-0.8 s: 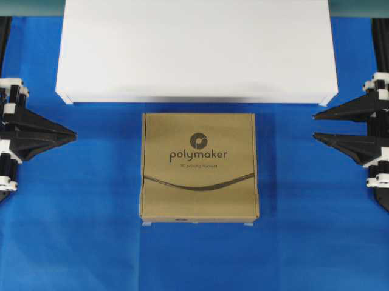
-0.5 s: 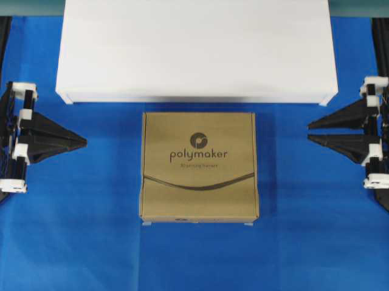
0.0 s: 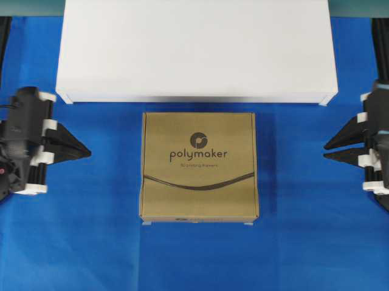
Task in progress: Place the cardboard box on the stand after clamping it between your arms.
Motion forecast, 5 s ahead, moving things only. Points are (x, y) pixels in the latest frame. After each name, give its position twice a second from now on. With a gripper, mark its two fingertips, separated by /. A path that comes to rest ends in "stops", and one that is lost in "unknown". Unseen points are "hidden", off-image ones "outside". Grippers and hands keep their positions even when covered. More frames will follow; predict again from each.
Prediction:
brown cardboard box: (199, 167) (199, 167) (199, 167) (199, 167) (199, 168) (198, 168) (199, 159) (202, 144) (206, 124) (210, 91) (208, 54)
robot's left gripper: (93, 149)/(92, 154) (100, 157)/(99, 163) (108, 143)/(106, 181) (133, 144)/(132, 181) (150, 146)/(149, 182) (154, 145)/(153, 181) (157, 131)/(156, 170) (156, 112)/(156, 156) (160, 97)/(162, 140) (165, 59)/(171, 101) (159, 5)/(171, 46)
robot's right gripper: (322, 152)/(322, 150) (318, 163)/(318, 152) (311, 178)/(314, 140) (280, 181)/(283, 146) (250, 183)/(253, 147) (244, 182)/(246, 147) (247, 176)/(250, 137) (256, 164)/(259, 120) (256, 145)/(259, 102) (259, 114)/(263, 74) (251, 77)/(256, 42)

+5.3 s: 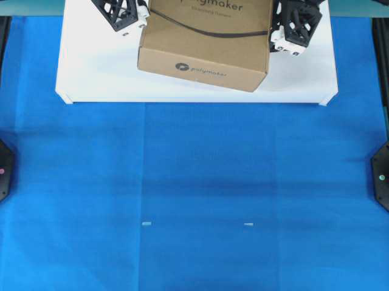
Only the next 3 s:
brown cardboard box: (207, 32) (209, 20) (211, 23) (206, 27) (205, 37) (205, 42) (205, 42)
robot's left gripper: outside/(176, 20) outside/(174, 21) outside/(177, 34) outside/(174, 18) (151, 1)/(165, 35) (145, 14)/(157, 49) (125, 11)/(138, 46)
robot's right gripper: (248, 51)/(253, 17) (244, 26)/outside (244, 15)/outside (246, 41)/(252, 9) (247, 50)/(253, 18) (253, 54)/(259, 23) (262, 49)/(271, 18)

